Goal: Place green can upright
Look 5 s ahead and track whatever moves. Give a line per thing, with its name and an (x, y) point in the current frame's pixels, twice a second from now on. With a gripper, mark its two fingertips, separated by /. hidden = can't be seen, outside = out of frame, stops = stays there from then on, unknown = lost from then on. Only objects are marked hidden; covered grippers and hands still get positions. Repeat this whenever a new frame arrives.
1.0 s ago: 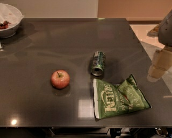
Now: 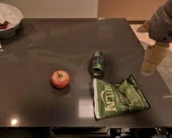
green soda can: (98, 63) (98, 63) (98, 63) (98, 63) (98, 63) (98, 63) (98, 63) (98, 63) (99, 64) (98, 61) (94, 57)
robot gripper: (137, 31)/(145, 75) (116, 28)/(132, 69) (98, 28)/(121, 66) (88, 34)/(118, 67) (80, 42)/(115, 68) (76, 50)/(114, 69) (77, 57)/(115, 70) (81, 62)/(115, 70) (89, 66)/(108, 70) (88, 62)/(105, 67) (85, 55)/(100, 63)

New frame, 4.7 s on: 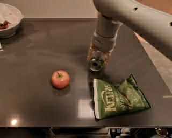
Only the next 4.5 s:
green soda can: (97, 60) (93, 56) (88, 51) (83, 52) (80, 57) (79, 57) (79, 57) (79, 58) (79, 59) (80, 61)
robot gripper: (88, 61)/(105, 66) (84, 52)/(97, 62) (80, 44)/(90, 58) (76, 43)/(83, 58) (76, 46)/(78, 60) (77, 46)/(77, 60) (78, 46)/(77, 59) (78, 47)/(77, 60) (78, 46)/(82, 65) (78, 44)/(87, 70)

